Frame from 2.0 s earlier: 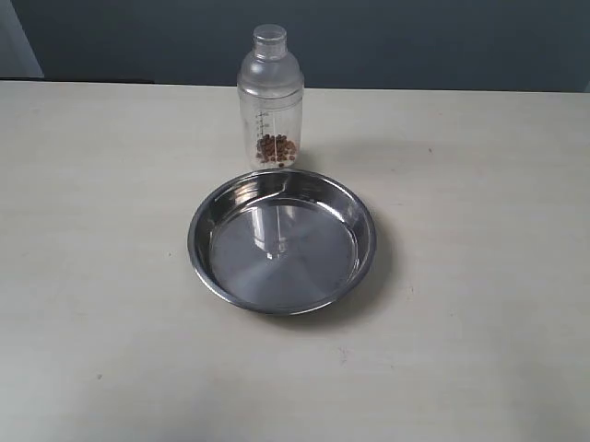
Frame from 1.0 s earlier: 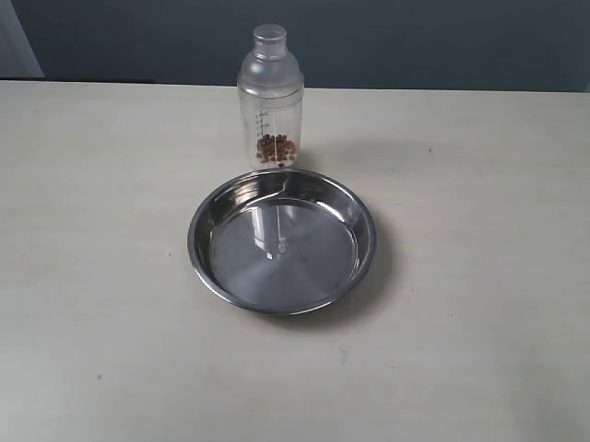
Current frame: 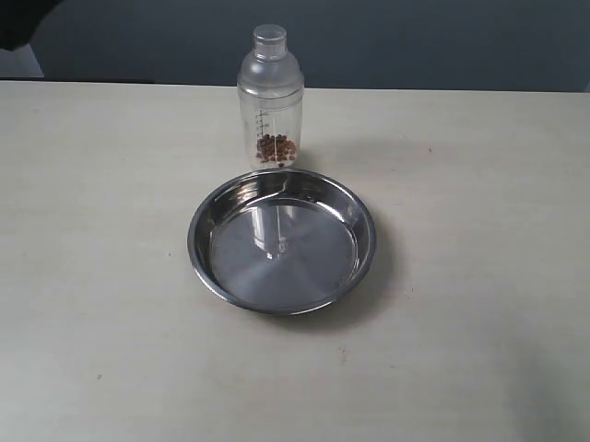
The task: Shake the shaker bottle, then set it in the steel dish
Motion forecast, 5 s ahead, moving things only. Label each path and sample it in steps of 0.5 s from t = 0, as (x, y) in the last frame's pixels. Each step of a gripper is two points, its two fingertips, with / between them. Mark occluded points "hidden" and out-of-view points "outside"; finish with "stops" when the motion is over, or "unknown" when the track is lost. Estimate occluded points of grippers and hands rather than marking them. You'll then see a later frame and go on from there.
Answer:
robot's left gripper: outside outside outside outside outside outside outside outside outside outside outside/(258, 36)

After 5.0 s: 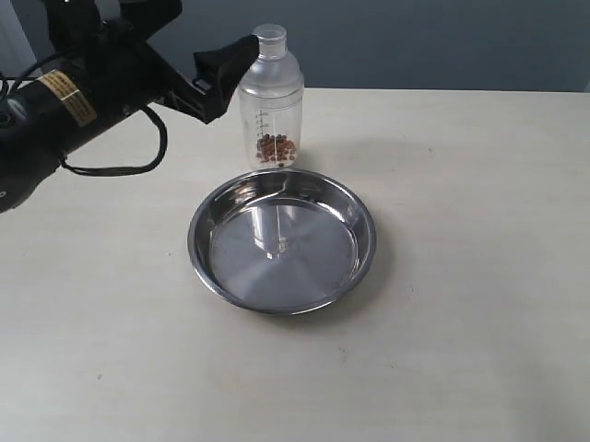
robot's left gripper: outside/(258, 36) outside/(290, 6) outside/(308, 19) (264, 47)/(316, 72) (265, 75)/(314, 98) (268, 82)/(316, 105) (270, 93)/(316, 115) (271, 90)/(317, 111) (282, 96)/(320, 120) stops

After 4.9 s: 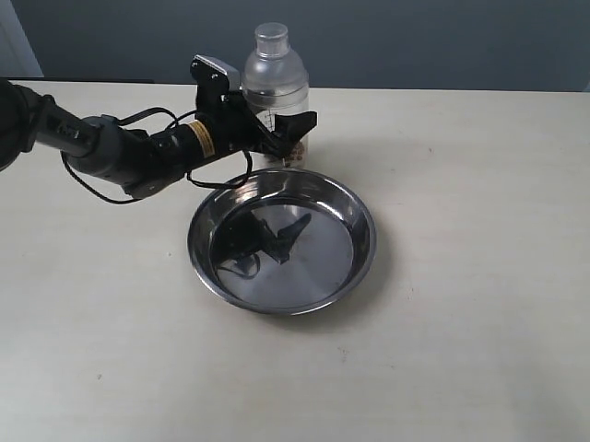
clear plastic shaker bottle: (277, 99) (273, 94) (278, 68) (251, 83) (225, 99) (226, 110) (233, 37) (261, 74) (268, 121) (276, 142) (278, 159)
robot's left gripper: (283, 96)/(320, 117) (280, 99)/(316, 109) (283, 57)/(323, 77) outside (253, 63)/(300, 98) (253, 121)/(303, 150) (215, 22)/(286, 41) outside/(319, 24) (272, 95)/(332, 127) outside/(346, 30) (271, 73)/(335, 110)

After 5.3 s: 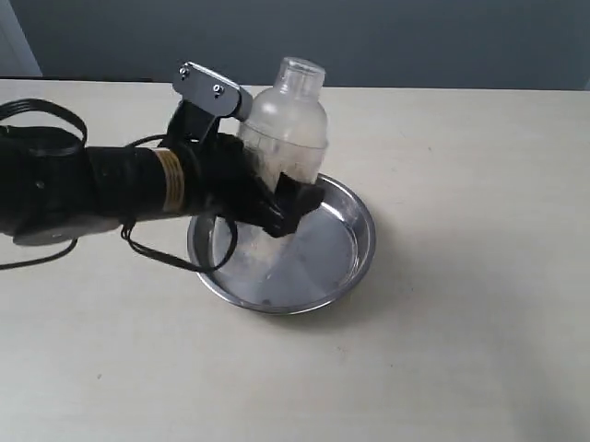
clear plastic shaker bottle: (277, 168) (282, 141) (279, 136) (271, 54) (285, 100) (300, 104) (303, 74) (291, 79) (267, 120) (250, 116) (238, 113)
robot's left gripper: (275, 148)/(331, 182) (281, 98)/(340, 138) (292, 81)/(354, 116) (274, 16)/(345, 52) (298, 44)/(362, 86) outside/(363, 5) (310, 53)/(374, 86) (268, 151)/(323, 184) (260, 123)/(320, 152) (235, 120)/(298, 133) (238, 106)/(301, 125)

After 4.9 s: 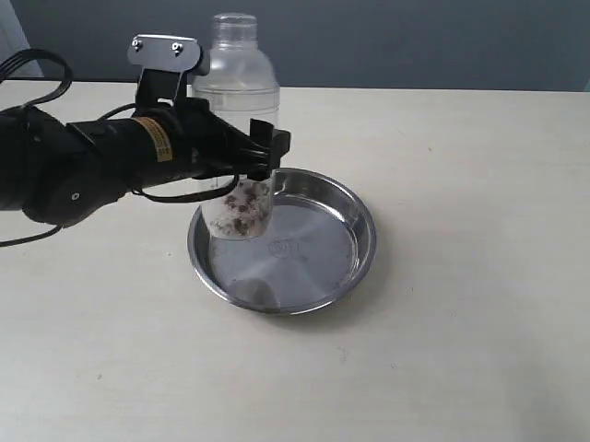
clear plastic shaker bottle: (237, 129) (247, 7) (283, 138) (285, 112) (287, 86) (289, 60) (295, 36) (284, 68) (273, 121) (276, 38) (286, 150)
robot's left gripper: (236, 127)/(298, 139) outside (278, 126)/(341, 148) (282, 98)/(343, 138) (298, 41)/(370, 78) (288, 45)/(358, 78) (286, 134)/(346, 167) (280, 81)/(346, 118) (271, 77)/(336, 103) outside/(353, 14) (288, 131)/(342, 158)

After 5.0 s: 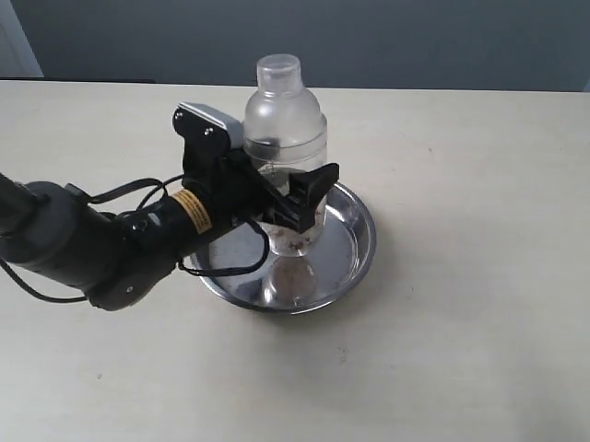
clear plastic shaker bottle: (287, 158) (283, 176) (296, 189) (291, 192) (284, 193) stops
robot's left gripper: (285, 138)/(339, 163) (277, 161)/(329, 183) (301, 175)/(349, 203) (272, 169)/(323, 207) (281, 166)/(329, 213) (279, 120)/(333, 171) (212, 3)/(263, 45) outside outside outside outside

